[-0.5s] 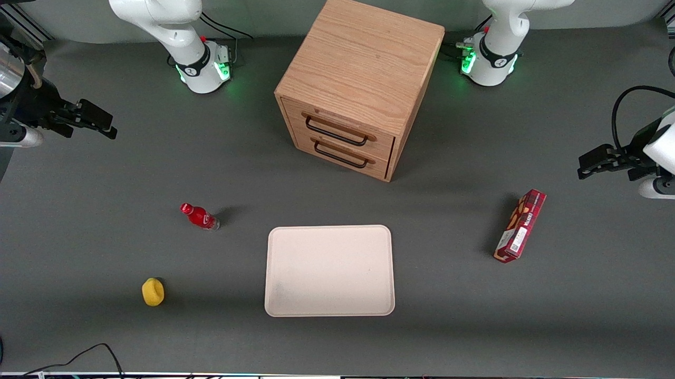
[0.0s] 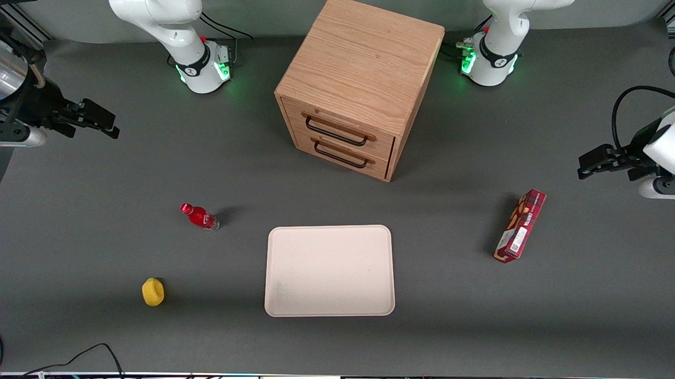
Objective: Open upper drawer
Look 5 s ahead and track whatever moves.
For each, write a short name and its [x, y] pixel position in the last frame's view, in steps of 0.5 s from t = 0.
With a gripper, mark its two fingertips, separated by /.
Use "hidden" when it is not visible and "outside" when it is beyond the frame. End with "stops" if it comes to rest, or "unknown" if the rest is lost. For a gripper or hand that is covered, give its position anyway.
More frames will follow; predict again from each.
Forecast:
wooden upper drawer with black handle: [359, 86] [359, 86] [359, 86] [359, 86] [359, 86] [359, 86] [359, 86] [357, 90] [349, 106] [341, 121] [333, 137]
gripper: [78, 134]/[118, 135] [152, 143]/[192, 128] [258, 165]/[285, 135] [312, 166]/[330, 135] [319, 161]/[332, 130] [318, 162]/[330, 131] [322, 165]/[334, 134] [327, 170]/[337, 139] [315, 191]/[325, 160] [305, 208]/[316, 176] [288, 226]/[301, 194]

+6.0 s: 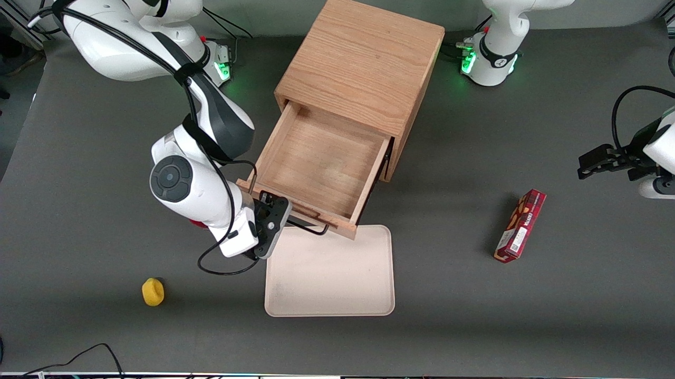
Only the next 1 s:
gripper: [266, 249]/[281, 216] [267, 251]/[283, 218] [215, 250]/[239, 214]

